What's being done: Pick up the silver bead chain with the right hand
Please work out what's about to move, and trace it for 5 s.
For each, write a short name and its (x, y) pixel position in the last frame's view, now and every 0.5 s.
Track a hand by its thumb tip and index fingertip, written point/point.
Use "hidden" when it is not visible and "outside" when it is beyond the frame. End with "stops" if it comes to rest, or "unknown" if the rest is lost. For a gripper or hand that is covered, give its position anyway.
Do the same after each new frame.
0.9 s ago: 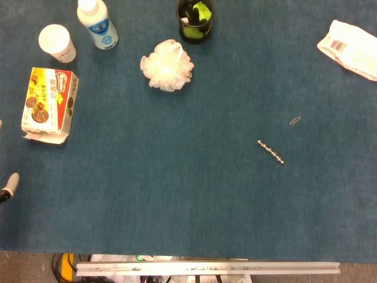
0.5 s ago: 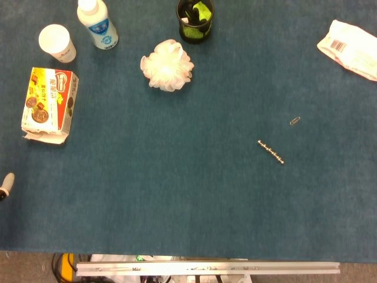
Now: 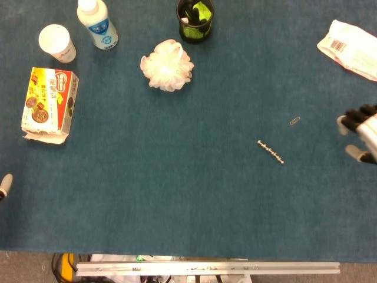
silver bead chain: (271, 152) (271, 152) (271, 152) (271, 152) (271, 152) (270, 150) (268, 150) (268, 150) (268, 150) (264, 150) (267, 140)
left robot hand: (9, 176)/(0, 124) (6, 177)/(0, 125) (6, 179)/(0, 127) (7, 181)/(0, 129) (5, 182)/(0, 131) stops
right robot hand: (348, 149)/(343, 131) (300, 152)/(289, 139) (281, 157)/(267, 145) (278, 159)/(263, 149) (275, 159)/(260, 150) (270, 158)/(254, 152) (267, 158)/(249, 154) (267, 158)/(248, 155) (266, 157)/(248, 155) (264, 157)/(248, 155) (269, 150)/(256, 144)

